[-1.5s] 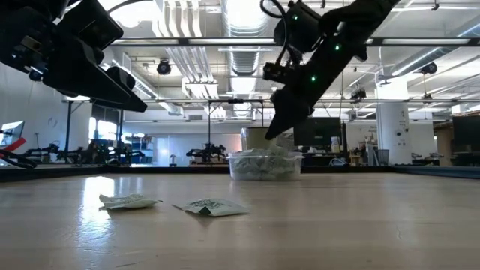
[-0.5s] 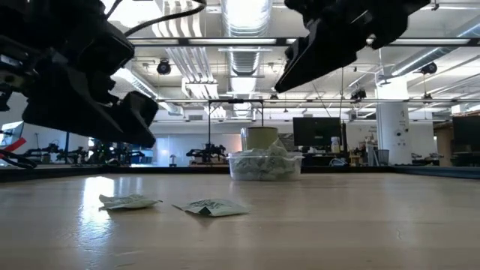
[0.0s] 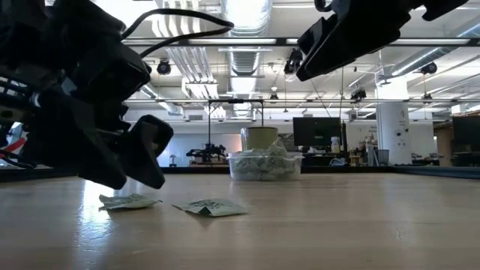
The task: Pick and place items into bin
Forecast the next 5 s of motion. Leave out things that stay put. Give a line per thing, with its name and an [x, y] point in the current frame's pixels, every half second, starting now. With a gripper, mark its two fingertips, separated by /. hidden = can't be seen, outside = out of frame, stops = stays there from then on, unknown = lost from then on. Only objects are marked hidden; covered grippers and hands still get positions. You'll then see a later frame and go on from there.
pale green tea packet: [129, 202] [135, 197] [142, 192] [150, 188] [166, 189] [182, 190] [190, 191] [195, 191] [196, 191] [199, 191] [201, 189]
robot's left gripper: [157, 185]/[124, 185] [143, 200]/[105, 206] [145, 201]/[117, 207] [156, 189]/[147, 192] [196, 147]/[196, 147] [185, 162]/[173, 168] [181, 184]/[165, 193] [172, 191]/[169, 192] [173, 189]/[172, 189] [189, 174]/[178, 180] [199, 204]/[186, 211]
robot's right gripper: [308, 72]/[301, 77] [312, 75]/[306, 78] [311, 75]/[306, 78] [312, 76]/[307, 79] [315, 79]/[310, 82] [316, 81]/[311, 84] [315, 79]/[310, 82] stops

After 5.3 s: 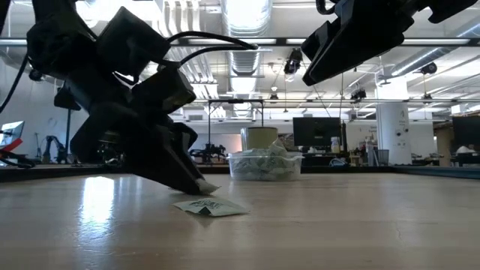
pale green tea packet: [203, 186] [215, 156] [260, 115] [266, 131] [269, 146] [263, 156] [263, 157] [263, 157] [263, 157] [263, 157] hidden
robot's left gripper: [197, 203]/[191, 207] [210, 165]/[210, 165] [254, 119]/[254, 119] [252, 120]/[252, 120] [264, 150]/[264, 150] [263, 155]/[263, 155] [262, 148]/[266, 149] [255, 117]/[258, 115] [205, 107]/[197, 101] [163, 73]/[146, 61] [162, 75]/[145, 63]
robot's right gripper: [313, 78]/[309, 81] [314, 79]/[309, 82] [314, 79]/[309, 82] [314, 79]/[309, 82] [313, 78]/[308, 81] [313, 79]/[309, 82] [314, 79]/[309, 82] [314, 79]/[309, 82] [285, 83]/[281, 85] [242, 83]/[237, 87] [221, 114]/[210, 120]

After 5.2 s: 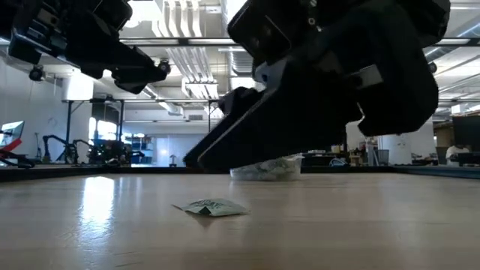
pale green printed tea packet: [212, 207] [212, 207] [216, 205] [225, 163] [234, 122] [246, 95] [248, 130] [251, 143] [253, 148] stops
robot's left gripper: [164, 75]/[147, 63] [164, 77]/[147, 66] [164, 78]/[147, 67] [164, 78]/[147, 67] [164, 77]/[147, 67] [164, 77]/[148, 66] [164, 77]/[147, 67] [164, 77]/[147, 67] [164, 77]/[147, 66] [174, 45]/[158, 33] [205, 23]/[202, 16]
robot's right gripper: [213, 157]/[197, 158] [211, 209]/[196, 201] [216, 206]/[207, 200] [212, 202]/[211, 202] [222, 132]/[222, 132] [243, 95]/[243, 95] [244, 128]/[244, 128] [247, 142]/[247, 142] [249, 144]/[252, 143] [249, 107]/[250, 108] [277, 29]/[275, 34]

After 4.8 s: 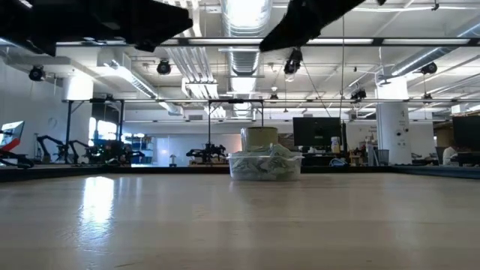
robot's left gripper: [192, 25]/[188, 18] [218, 43]/[217, 38] [167, 40]/[164, 36] [139, 56]/[134, 50] [129, 50]/[119, 41] [123, 42]/[112, 33] [119, 25]/[105, 14] [117, 34]/[101, 21] [113, 30]/[95, 17] [115, 39]/[97, 26] [116, 48]/[98, 38]
robot's right gripper: [259, 54]/[259, 56] [309, 31]/[305, 36] [348, 21]/[343, 27] [357, 41]/[352, 47] [361, 44]/[356, 51] [373, 23]/[367, 30] outside/[383, 7] outside/[401, 0] outside [413, 20]/[400, 29] [394, 52]/[384, 57]

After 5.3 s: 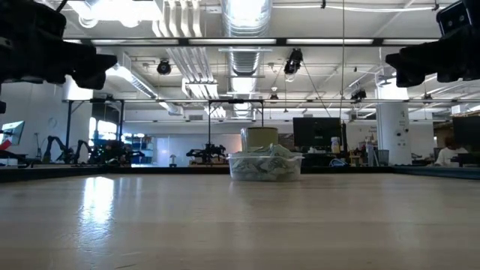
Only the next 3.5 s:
robot's left gripper: [115, 73]/[97, 66] [123, 84]/[110, 80] stops

